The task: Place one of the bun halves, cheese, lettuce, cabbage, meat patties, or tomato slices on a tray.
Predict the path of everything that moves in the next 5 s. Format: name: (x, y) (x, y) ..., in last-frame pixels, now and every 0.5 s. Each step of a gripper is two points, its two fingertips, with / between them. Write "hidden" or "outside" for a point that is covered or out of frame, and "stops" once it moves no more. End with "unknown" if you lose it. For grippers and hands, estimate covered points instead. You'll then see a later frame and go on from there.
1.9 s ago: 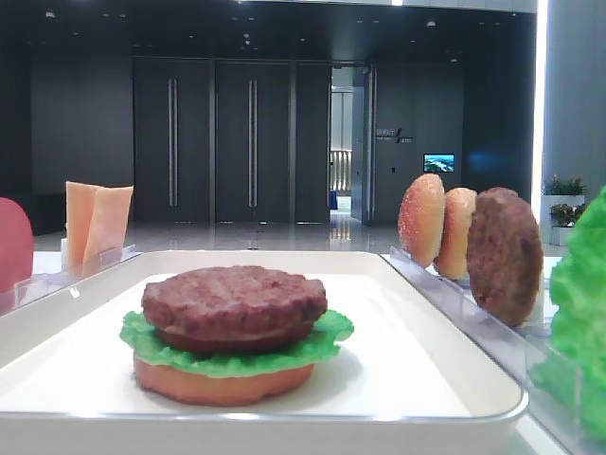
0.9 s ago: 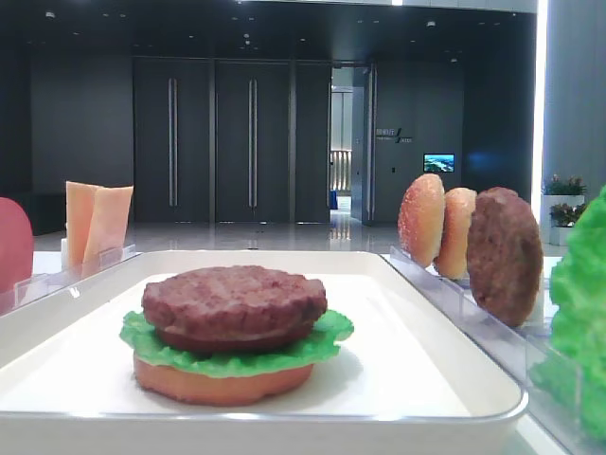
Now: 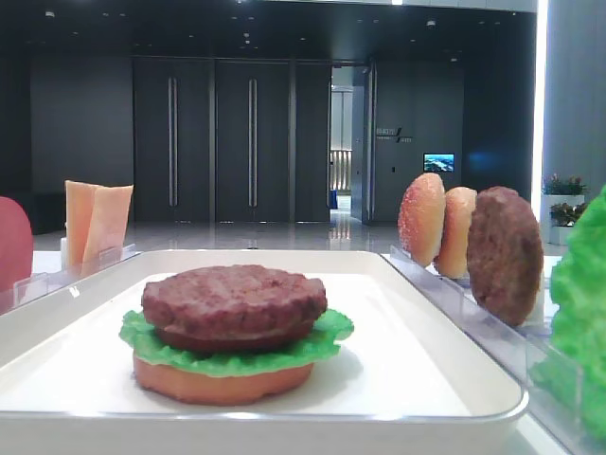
robot's left gripper: outside outside outside/(23, 92) outside/(22, 133) (18, 132)/(76, 133) (79, 155)/(139, 156) (92, 173)/(153, 174) (99, 187)/(159, 187) (100, 208)/(160, 209) (96, 214)/(156, 216) (97, 218)/(135, 221)

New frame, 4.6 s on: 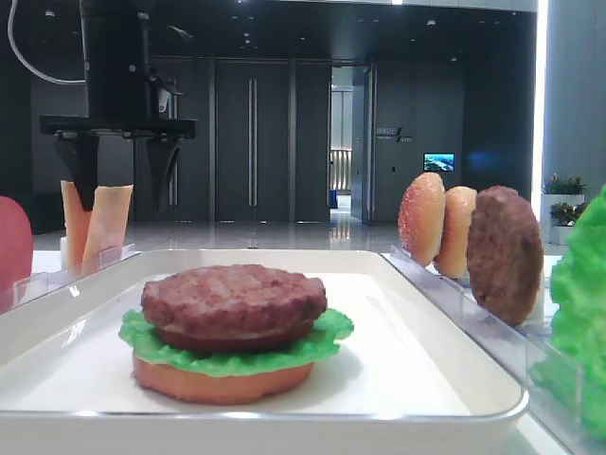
orange cheese slice: (107, 229) (105, 229) (106, 227) (118, 209) (126, 181) (130, 140) (133, 98) (135, 74) (159, 96) (222, 149) (240, 191)
robot's left gripper: (95, 216)/(155, 218) (99, 218)/(132, 221) (109, 219)/(113, 219) (116, 215)/(120, 215) (127, 163)/(131, 163) (106, 117)/(110, 116) (141, 77)/(145, 76) (102, 45)/(107, 43) (142, 84)/(147, 80) (223, 129)/(228, 123) (240, 162)/(244, 157)

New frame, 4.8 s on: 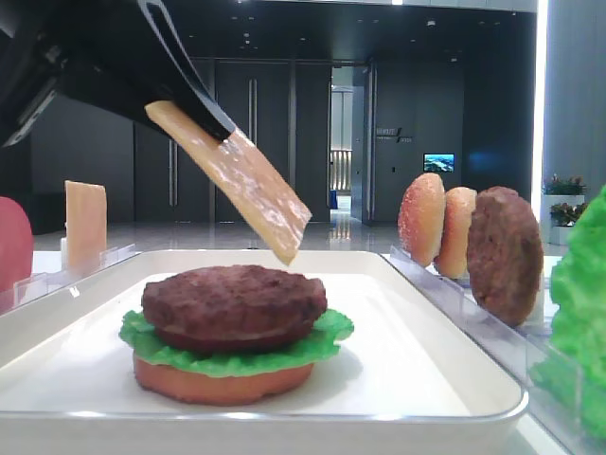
orange cheese slice: (234, 181) (252, 213) (265, 238) (263, 245) (260, 251) (274, 273) (276, 283) stops
robot's left gripper: (228, 151)/(233, 146) (256, 191)/(260, 186) (255, 204)/(259, 199) (248, 212)/(252, 207) (241, 219)/(249, 210) (223, 238)/(267, 192) (209, 249)/(258, 202) (123, 217)/(178, 172) outside/(67, 116) outside outside

